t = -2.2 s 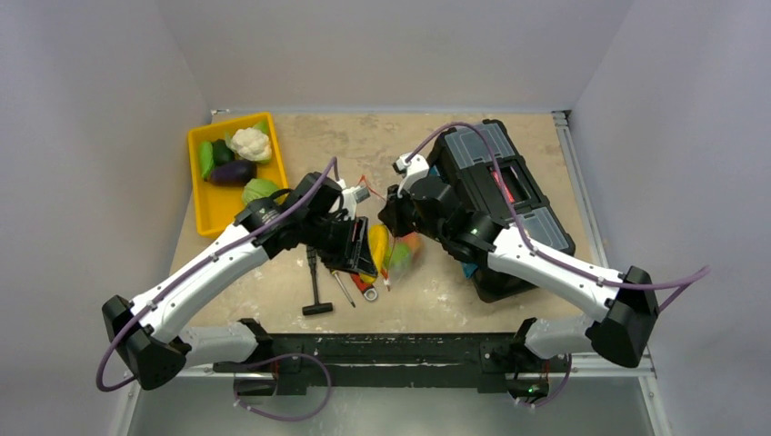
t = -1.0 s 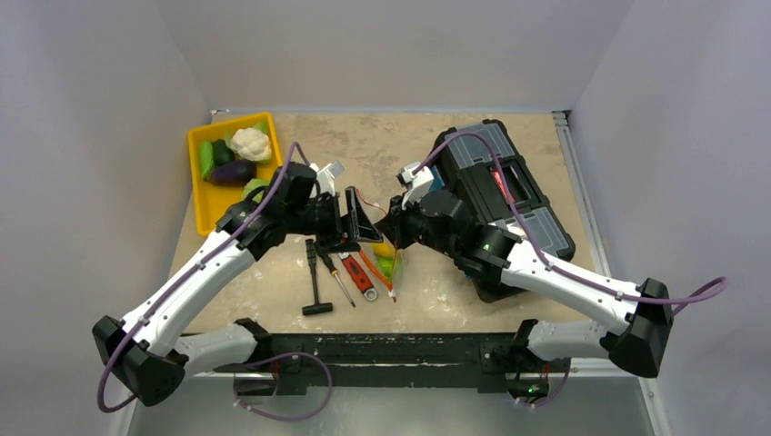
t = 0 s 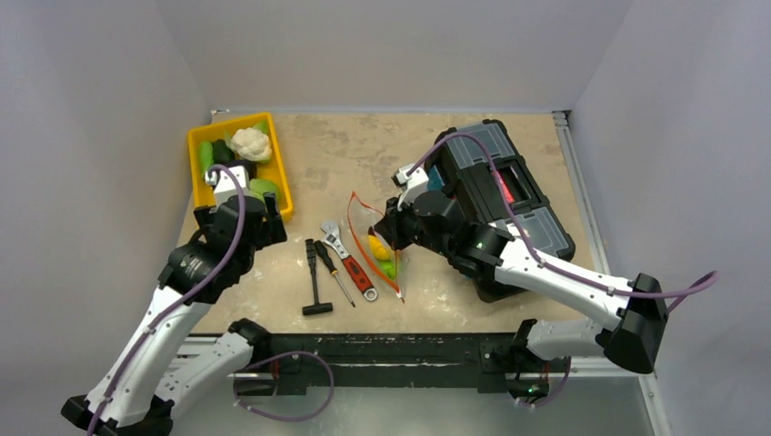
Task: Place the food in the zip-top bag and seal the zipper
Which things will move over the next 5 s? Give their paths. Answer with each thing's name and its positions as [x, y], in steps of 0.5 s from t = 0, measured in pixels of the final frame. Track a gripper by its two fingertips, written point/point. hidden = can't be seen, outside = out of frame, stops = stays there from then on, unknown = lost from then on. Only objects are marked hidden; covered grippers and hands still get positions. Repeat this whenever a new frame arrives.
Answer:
purple eggplant: [233, 172] hidden [235, 172] [235, 172] [235, 171] [238, 162] [314, 209] [358, 241] [365, 249] [369, 253] [373, 253]
small green lime: [387, 267] [385, 269] [386, 267] [387, 266] [387, 266] [387, 265] [387, 264] [387, 263] [400, 255] hidden hidden
robot's left gripper: [231, 230]/[274, 221] [220, 203]/[244, 174] [224, 188]/[228, 155] [237, 190]/[234, 159] [235, 186]/[233, 164] [234, 173]/[241, 152] [312, 225]/[320, 217] [357, 253]/[365, 246] [361, 257]/[373, 247] [370, 261]/[382, 246] [369, 257]/[382, 239]

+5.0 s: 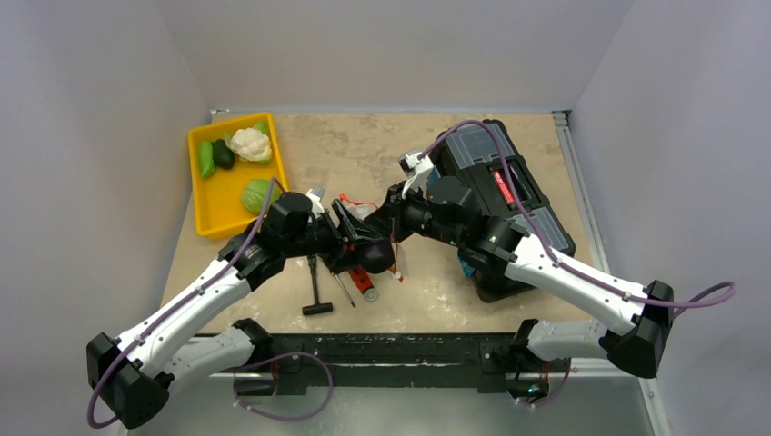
clear zip-top bag with orange zipper: [376, 241] [376, 249] [375, 246] [378, 244] [391, 240] [411, 246] [399, 250] [393, 248] stops
purple eggplant: [373, 253] [366, 253] [379, 247] [383, 248] [399, 247] [419, 252] [400, 254] [390, 246] [385, 242] stops
yellow lemon-like fruit: hidden hidden hidden [369, 254] [378, 253] [407, 254] [384, 271] [374, 272] stops
small green lime: hidden [387, 278] [378, 273] [379, 273] [382, 271] hidden [403, 286] [397, 285] stops
robot's left gripper: [369, 257]/[381, 238] [356, 265]/[373, 236] [344, 260]/[358, 253] [354, 256]/[363, 253] [384, 231]/[385, 230] [349, 248]/[376, 243] [259, 212]/[293, 194] [214, 184]/[231, 154] [218, 176]/[225, 151] [222, 167]/[225, 146] [222, 171]/[226, 155]
robot's right gripper: [364, 220]/[365, 220] [364, 223]/[365, 222] [377, 218]/[378, 218] [377, 218]/[377, 217] [406, 203]/[407, 203] [410, 217]/[411, 216] [402, 219]/[403, 218] stops

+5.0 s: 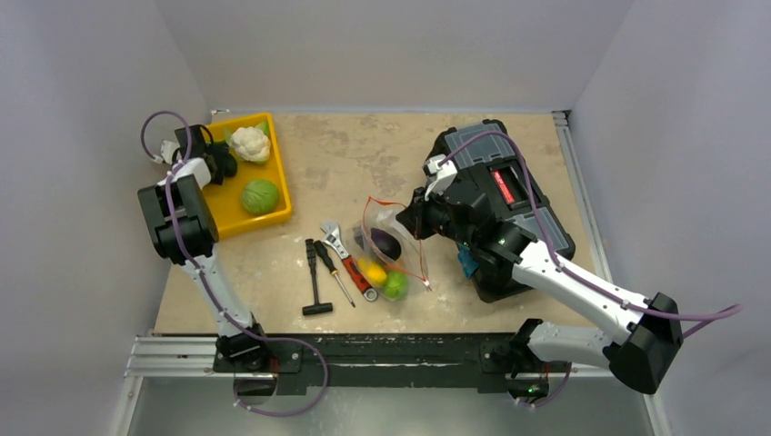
clear zip-top bag with orange zipper: [392, 248] [390, 248] [390, 249] [392, 248] [400, 246] [409, 248] [412, 247] [403, 246] stops
dark green avocado: [224, 160] [225, 164] [298, 192] [365, 240] [396, 260] [407, 258] [407, 253] [405, 251] [409, 255] [410, 268] [414, 265]
yellow lemon-like fruit: [373, 272] [372, 273] [372, 273] [372, 273] hidden [401, 272] [403, 271] hidden hidden [386, 275] [390, 270]
small green lime: [395, 284] [395, 285] [394, 287] [400, 278] [411, 268] [418, 272] [423, 264] [417, 261] [410, 272] [406, 284] [408, 278]
robot's left gripper: [222, 173]/[226, 157] [221, 176]/[226, 158] [296, 193]/[307, 184] [364, 253]/[374, 254] [380, 260]/[394, 255] [398, 261]/[410, 247] [401, 259]/[407, 238] [399, 260]/[404, 235] [391, 270]/[403, 233] [339, 250]/[366, 239] [248, 217]/[288, 204]

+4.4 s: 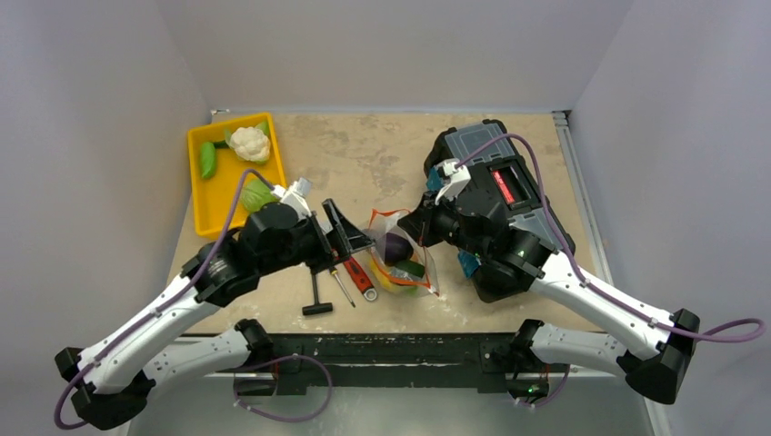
light green cucumber: [207, 159] [207, 159] hidden hidden hidden [208, 148] hidden [205, 169] [203, 196] stops
yellow plastic tray: [239, 175] [239, 175] [239, 175] [239, 174] [239, 173] [242, 165] [243, 165] [242, 183] [240, 205] stops
white cauliflower: [251, 143] [251, 143] [251, 143] [251, 143] [252, 145] [254, 139] [250, 147] [243, 159] [235, 185] stops
round green cabbage: [260, 196] [260, 196] [260, 196] [260, 196] [260, 196] [263, 186] [267, 188] [269, 201] [276, 220] stops
slender green chili pepper: [241, 136] [241, 136] [241, 136] [241, 136] [241, 136] hidden hidden [232, 147] [223, 171] stops
robot's left gripper: [348, 255]/[373, 241] [256, 219]/[296, 207] [212, 203]/[243, 181] [200, 167]/[231, 164] [199, 156]/[224, 164] [198, 150]/[220, 159] [206, 181]/[233, 186] [224, 240]/[252, 231] [212, 234]/[239, 225] [197, 208]/[207, 207] [197, 193]/[210, 190]

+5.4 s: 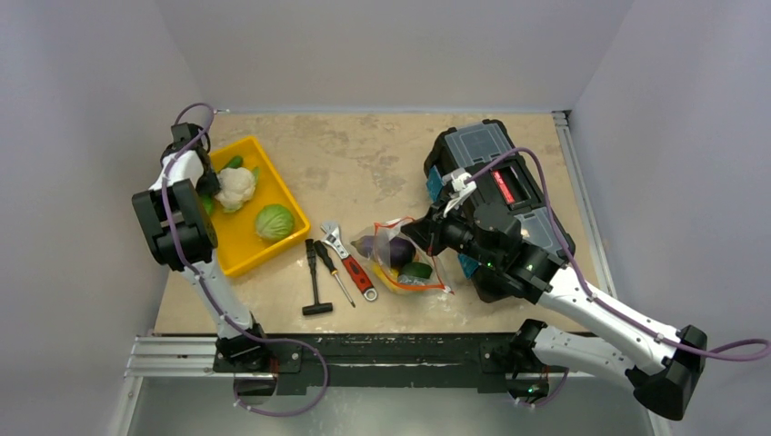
dark green avocado: [416, 271] [414, 270] [412, 268] [413, 267] [413, 267] [415, 263] [412, 256] [393, 260] [385, 265] [388, 271] [393, 272]
light green cucumber: [206, 201] [206, 201] [214, 200] [263, 197] [356, 233] [388, 257] [402, 252] [398, 247] [394, 250] stops
robot's left gripper: [195, 201]/[209, 197] [200, 202]/[206, 200] [202, 202]/[210, 197] [251, 195]/[260, 190] [357, 240]/[364, 242] [389, 264]/[396, 265] [399, 251]/[405, 244] [390, 237]/[395, 229] [376, 251]/[400, 233] [363, 232]/[386, 238] [307, 210]/[342, 209]

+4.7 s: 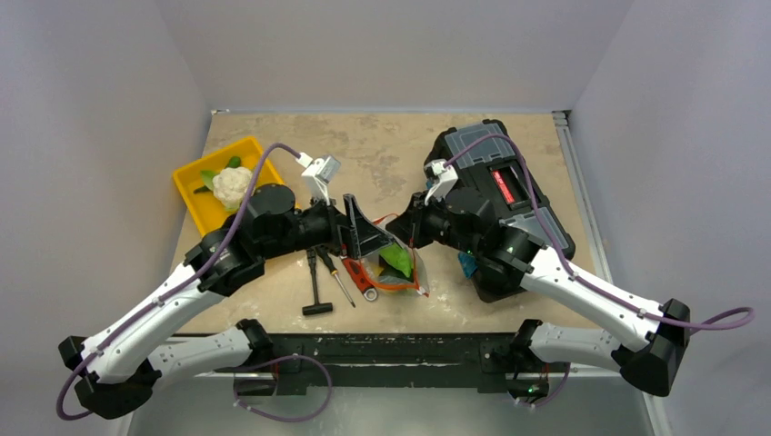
white cauliflower: [234, 185] [234, 185] [234, 185] [234, 185] [234, 185] [241, 189] [247, 191] stops
robot's left gripper: [369, 230]/[392, 238] [252, 205]/[291, 194] [224, 204]/[237, 189] [211, 172]/[221, 161] [199, 180]/[210, 167] [225, 184]/[235, 173] [201, 173]/[214, 162] [216, 199]/[218, 180] [215, 192]/[209, 173] [215, 187]/[212, 180] [217, 191]/[216, 189]

